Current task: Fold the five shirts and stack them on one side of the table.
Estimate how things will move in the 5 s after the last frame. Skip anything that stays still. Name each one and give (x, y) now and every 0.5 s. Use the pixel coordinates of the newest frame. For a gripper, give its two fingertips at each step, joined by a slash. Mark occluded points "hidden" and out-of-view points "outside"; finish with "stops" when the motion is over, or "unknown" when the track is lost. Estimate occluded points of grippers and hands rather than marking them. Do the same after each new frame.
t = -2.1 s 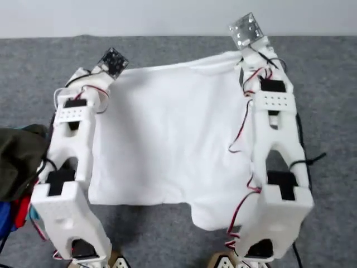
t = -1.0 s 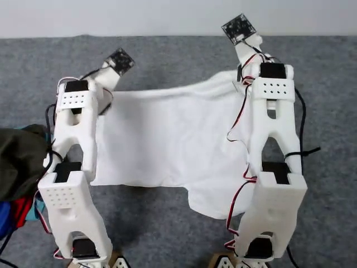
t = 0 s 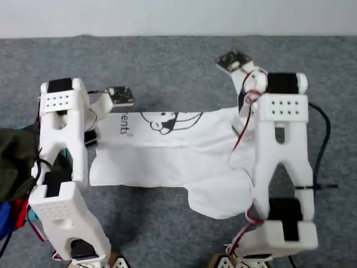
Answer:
left gripper: (95, 149)/(92, 147) (95, 169)/(90, 168) (98, 183)/(85, 178) (91, 163)/(79, 156) (84, 142)/(72, 134) (99, 137)/(86, 130) (164, 154)/(155, 141) (180, 173)/(174, 157) (196, 193)/(193, 173) (212, 212)/(212, 190) (210, 216)/(211, 196)
right gripper: (245, 137)/(249, 136) (243, 173)/(247, 172) (239, 188)/(250, 185) (239, 171)/(250, 167) (239, 154)/(250, 150) (237, 149)/(248, 146) (285, 157)/(296, 159) (290, 166)/(301, 169) (295, 176)/(305, 180) (301, 185)/(310, 190) (301, 185)/(310, 190)

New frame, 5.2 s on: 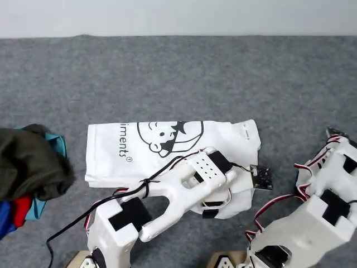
white printed T-shirt: (178, 160) (178, 159) (178, 158) (177, 156) (176, 154) stops
left gripper: (210, 217)/(210, 198) (212, 202)/(211, 196) (214, 189)/(214, 186) (212, 177)/(211, 174) (207, 166)/(206, 162) (204, 157)/(201, 152) (200, 152)/(196, 143) (196, 146)/(190, 135) (181, 125)/(171, 115) (152, 111)/(140, 104) (104, 124)/(90, 119)
right gripper: (301, 185)/(310, 190) (301, 185)/(310, 190) (301, 185)/(310, 190) (301, 185)/(310, 190) (301, 185)/(310, 190) (301, 185)/(310, 190) (301, 185)/(310, 190) (301, 185)/(310, 190) (301, 185)/(310, 190) (292, 185)/(300, 190) (264, 175)/(271, 177)

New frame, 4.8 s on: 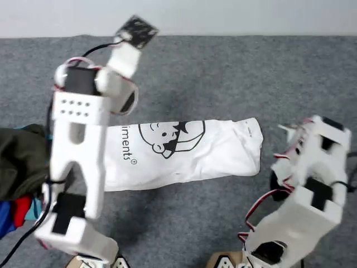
white printed T-shirt: (174, 153) (174, 153) (174, 153) (174, 153) (174, 153) (174, 153) (174, 153) (174, 153) (176, 153) (185, 152) (193, 151)
left gripper: (122, 114)/(109, 108) (98, 130)/(85, 127) (89, 141)/(75, 138) (87, 144)/(74, 142) (88, 145)/(74, 142) (97, 149)/(80, 147) (108, 155)/(88, 154) (106, 158)/(88, 155) (107, 159)/(103, 157) (133, 153)/(129, 152) (159, 148)/(155, 146)
right gripper: (278, 185)/(286, 189) (251, 167)/(257, 169) (229, 155)/(233, 155) (232, 153)/(236, 152) (240, 154)/(244, 153) (252, 148)/(256, 148) (264, 141)/(268, 141) (265, 141)/(269, 141) (265, 141)/(269, 141) (278, 135)/(282, 136) (291, 130)/(296, 131)

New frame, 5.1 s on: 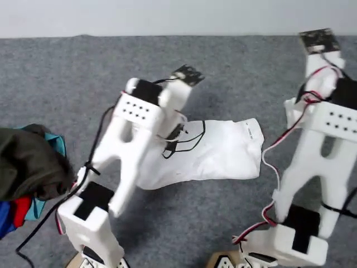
white printed T-shirt: (195, 151) (209, 150) (219, 150) stops
left gripper: (164, 147)/(161, 145) (205, 137)/(202, 135) (237, 140)/(235, 137) (248, 140)/(245, 137) (254, 142)/(245, 131) (202, 109)/(189, 102) (159, 111)/(145, 105) (123, 123)/(108, 118) (110, 128)/(96, 124) (110, 129)/(96, 125) (110, 131)/(95, 127)
right gripper: (294, 128)/(298, 130) (302, 148)/(306, 149) (313, 162)/(318, 163) (312, 165)/(316, 166) (312, 165)/(316, 166) (301, 159)/(305, 160) (271, 158)/(275, 158) (237, 158)/(242, 158) (224, 161)/(228, 160) (222, 162)/(227, 161) (221, 164)/(225, 163)

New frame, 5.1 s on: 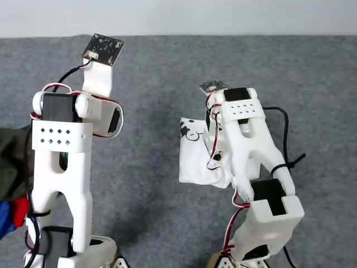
right gripper: (220, 164)/(225, 163) (237, 165)/(241, 165) (253, 167)/(257, 167) (250, 162)/(254, 162) (238, 158)/(243, 157) (214, 158)/(219, 157) (205, 159)/(209, 158) (208, 161)/(212, 159) (233, 161)/(237, 160) (257, 166)/(261, 166) (246, 150)/(255, 149)

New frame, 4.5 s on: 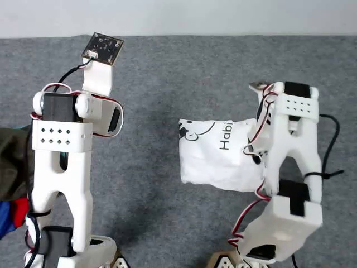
left gripper: (110, 131)/(95, 127) (111, 134)/(96, 130) (102, 135)/(87, 132) (89, 135)/(74, 132) (90, 135)/(75, 132) (90, 135)/(75, 132) (88, 135)/(74, 132) (78, 138)/(63, 137) (63, 150)/(49, 149) (67, 151)/(52, 150) (71, 152)/(56, 150)
right gripper: (257, 166)/(261, 166) (246, 150)/(255, 149) (242, 139)/(254, 138) (244, 139)/(258, 140) (244, 141)/(255, 142) (245, 130)/(255, 131) (244, 125)/(251, 125) (226, 142)/(233, 142) (201, 164)/(206, 162) (212, 159)/(217, 158) (223, 154)/(228, 154)

